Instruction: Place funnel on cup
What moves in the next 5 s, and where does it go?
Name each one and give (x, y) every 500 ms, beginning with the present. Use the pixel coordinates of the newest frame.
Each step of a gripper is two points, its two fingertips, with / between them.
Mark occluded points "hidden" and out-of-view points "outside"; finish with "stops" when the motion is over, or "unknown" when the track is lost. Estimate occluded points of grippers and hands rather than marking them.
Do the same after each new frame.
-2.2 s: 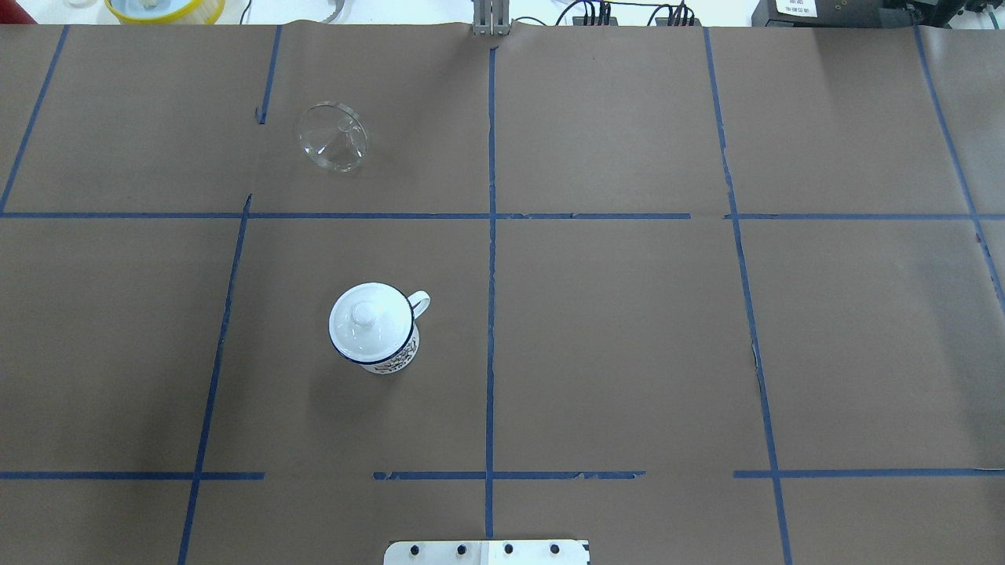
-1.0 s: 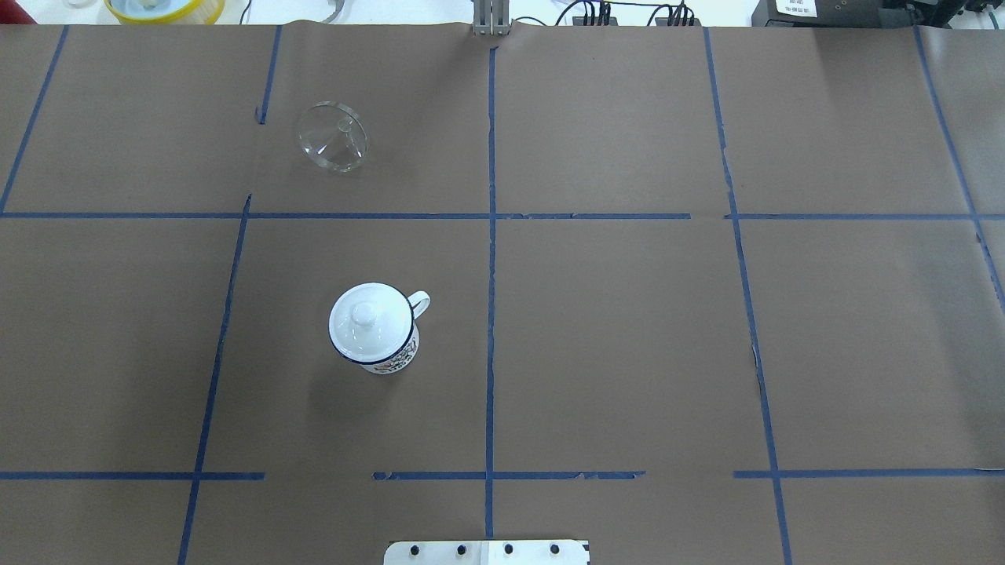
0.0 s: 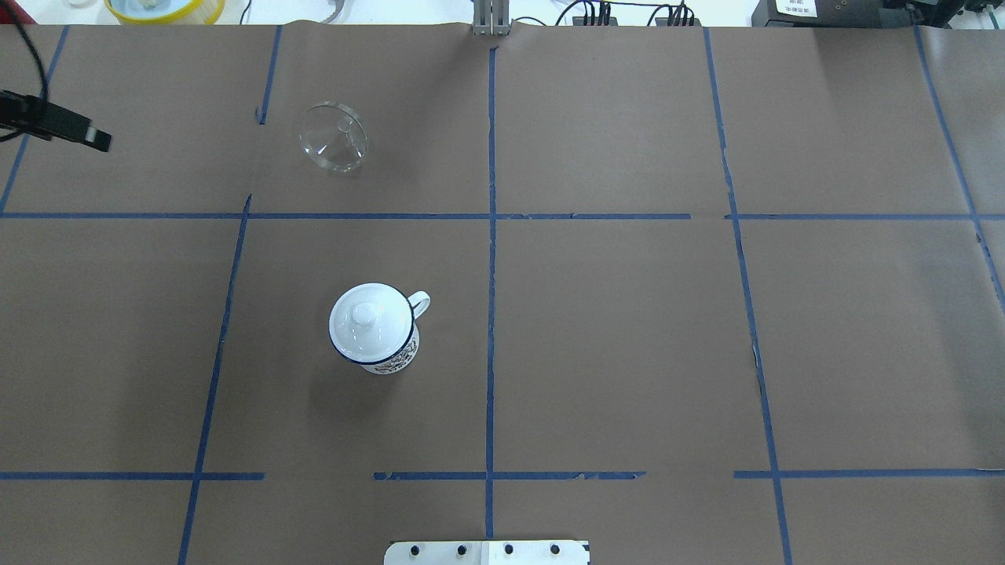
white mug lid: (371, 322) (371, 322) (371, 322) (371, 322) (371, 322) (371, 322) (371, 322) (370, 322) (369, 322) (367, 320) (348, 311)
robot's left gripper: (62, 134)/(115, 145) (256, 191)/(319, 184) (324, 260)/(391, 248) (338, 296)/(404, 284) (330, 313)/(397, 303) (328, 318)/(390, 307) (337, 316)/(386, 307) (339, 315)/(386, 307) (349, 314)/(378, 309) (351, 314)/(377, 309) (331, 295)/(358, 291)

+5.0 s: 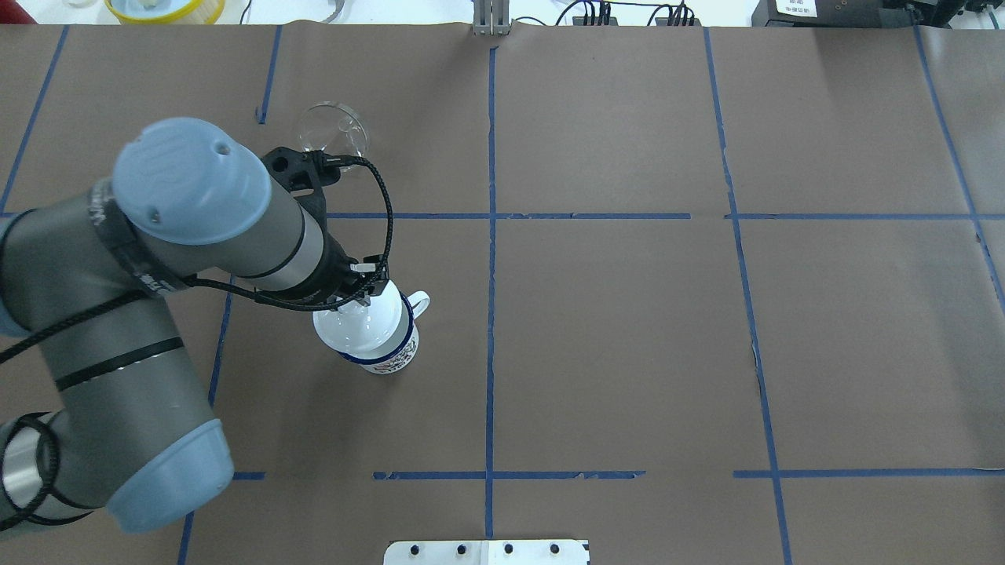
white mug lid: (358, 315) (253, 269) (233, 275) (233, 287) (261, 307) (265, 315) stops
robot's left gripper: (335, 299)/(363, 295) (202, 258)/(233, 261) (170, 264)/(198, 270) (217, 273)/(240, 278) (246, 297)/(267, 301) (249, 305)/(270, 309) (249, 306)/(270, 310) (240, 276)/(297, 279) (285, 212)/(336, 178) (353, 159)/(374, 103) (345, 136)/(353, 80)

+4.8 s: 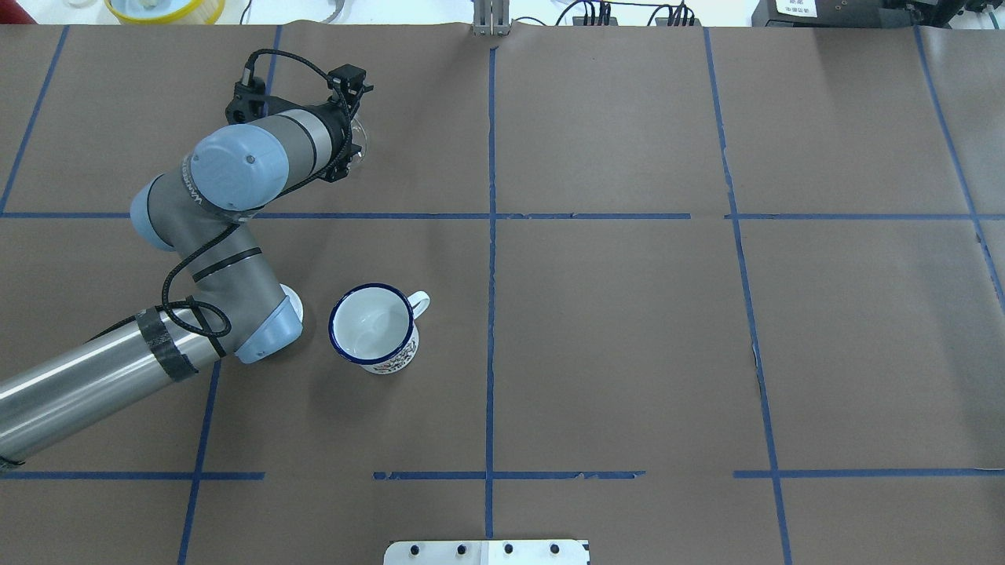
clear glass funnel: (333, 137) (333, 137) (333, 137) (332, 115) (360, 96) (378, 128) (361, 204) (349, 289) (359, 298) (367, 313) (367, 317)
robot's left gripper: (355, 142)/(366, 86) (332, 134)/(339, 81) (333, 116)/(336, 84) (329, 81)/(329, 79) (358, 55)/(358, 53) (392, 75)/(393, 73) (393, 170)/(395, 168) (388, 261)/(390, 260) (399, 273)/(402, 272) (410, 287)/(412, 286) (405, 299)/(407, 299)

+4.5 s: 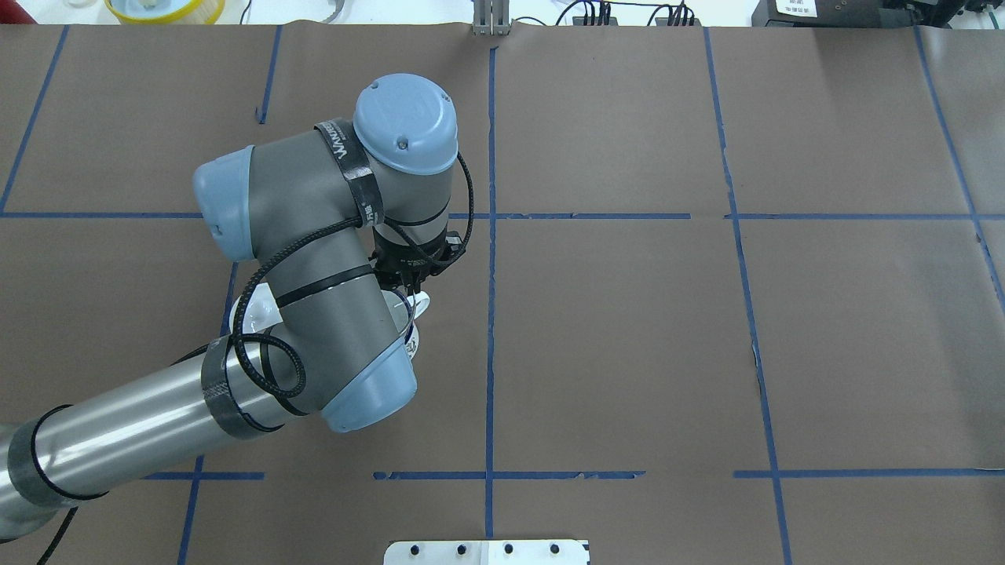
robot's left gripper: (410, 288)/(412, 287) (405, 300)/(407, 299) (402, 304)/(408, 302) (354, 307)/(406, 296) (183, 205)/(263, 212) outside outside outside outside outside outside

